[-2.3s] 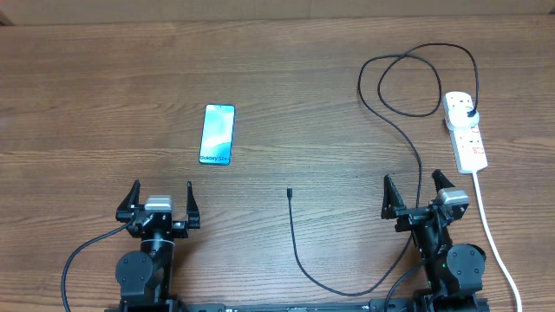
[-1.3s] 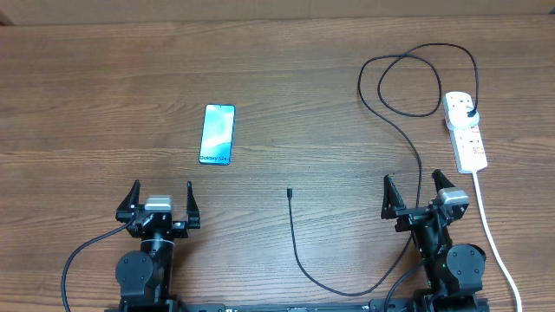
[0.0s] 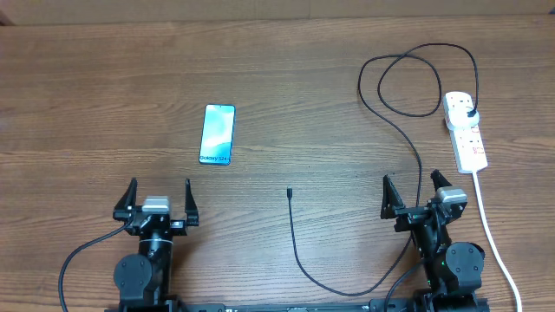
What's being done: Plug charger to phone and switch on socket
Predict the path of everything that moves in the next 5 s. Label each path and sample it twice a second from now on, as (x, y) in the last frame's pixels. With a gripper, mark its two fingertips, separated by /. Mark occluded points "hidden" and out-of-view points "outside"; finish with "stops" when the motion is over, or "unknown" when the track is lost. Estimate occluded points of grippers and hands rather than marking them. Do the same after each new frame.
robot's left gripper: (136, 180)/(186, 180) (140, 185)/(190, 187) (125, 178)/(181, 180) (138, 140)/(189, 139) (177, 144)/(195, 141) (203, 147)/(204, 147) (193, 146)/(215, 141) (182, 151)/(224, 141) (188, 145)/(230, 138) (192, 146)/(232, 141) (199, 146)/(236, 142)

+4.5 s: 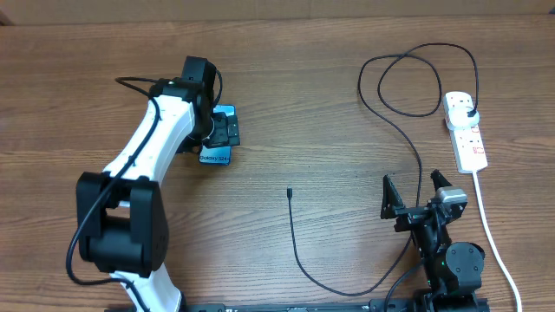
blue-screen smartphone: (217, 134) (217, 134) (217, 142) (217, 153) (218, 159) stops
robot's left gripper: (192, 146)/(232, 141) (199, 146)/(236, 142) (200, 151)/(231, 149) (200, 173)/(234, 171) (202, 150)/(239, 148) (202, 150)/(239, 148) (203, 146)/(239, 144) (202, 148)/(238, 149) (199, 150)/(237, 153) stops

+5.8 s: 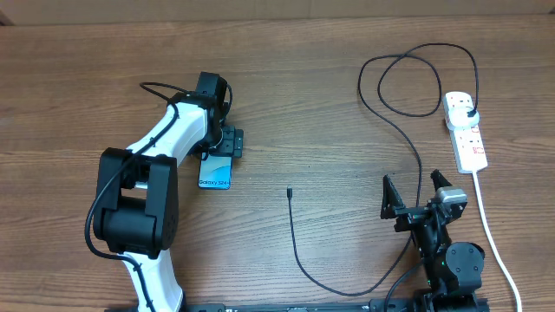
robot's right gripper: (387, 178)/(432, 172) (387, 178)/(432, 172) (387, 178)/(432, 172) (387, 178)/(432, 172) (387, 178)/(432, 172) (388, 178)/(432, 172) (387, 178)/(432, 172) (385, 177)/(429, 168) (411, 169)/(463, 158) (397, 148)/(448, 144) (372, 146)/(414, 149)

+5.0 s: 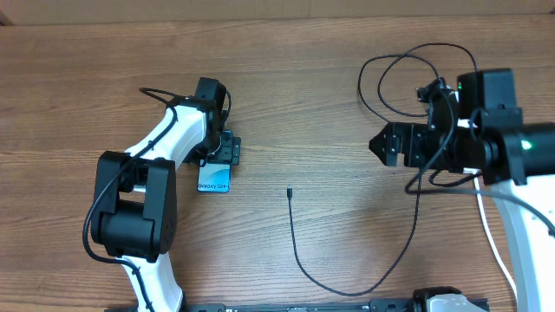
blue-screen smartphone: (215, 161) (215, 162) (215, 163) (215, 165) (220, 170) (232, 179) (244, 184) (255, 187) (260, 186) (264, 187) (264, 183)
robot's left gripper: (200, 161)/(232, 162) (199, 163)/(232, 164) (198, 164)/(233, 165) (200, 164)/(231, 166) (204, 173)/(233, 176) (218, 181)/(247, 183) (238, 186)/(263, 186) (247, 188)/(269, 187) (251, 186)/(272, 185) (255, 189)/(278, 189) (255, 189)/(280, 188)
robot's right gripper: (372, 146)/(414, 149) (362, 139)/(403, 146) (352, 129)/(388, 138) (336, 151)/(367, 162) (297, 158)/(326, 163) (267, 165)/(294, 171) (264, 161)/(290, 170) (268, 158)/(286, 170) (265, 166)/(276, 174) (270, 170)/(272, 171) (272, 170)/(272, 170)

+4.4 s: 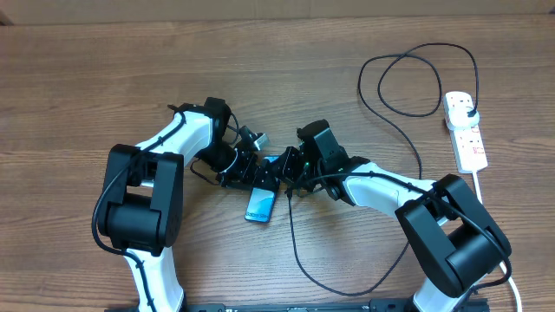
blue-screen smartphone: (264, 188) (264, 184) (269, 168) (280, 140) (283, 123) (285, 127) (285, 127) (279, 130) (274, 132) (268, 151) (267, 176)
robot's left gripper: (255, 189)/(278, 189) (255, 189)/(280, 188) (261, 181)/(284, 178) (282, 136)/(293, 132) (291, 124)/(292, 123) (288, 134)/(290, 133) (290, 131)/(291, 130) (285, 132)/(285, 132) (277, 135)/(278, 135) (271, 160)/(272, 160) (281, 208)/(282, 207)
robot's right gripper: (269, 169)/(272, 171) (271, 171)/(272, 171) (276, 149)/(276, 150) (288, 110)/(288, 111) (291, 100)/(291, 100) (292, 108)/(292, 108) (294, 106)/(294, 106) (310, 91)/(317, 105) (323, 137)/(339, 156) (328, 149)/(349, 170) (329, 149)/(349, 170)

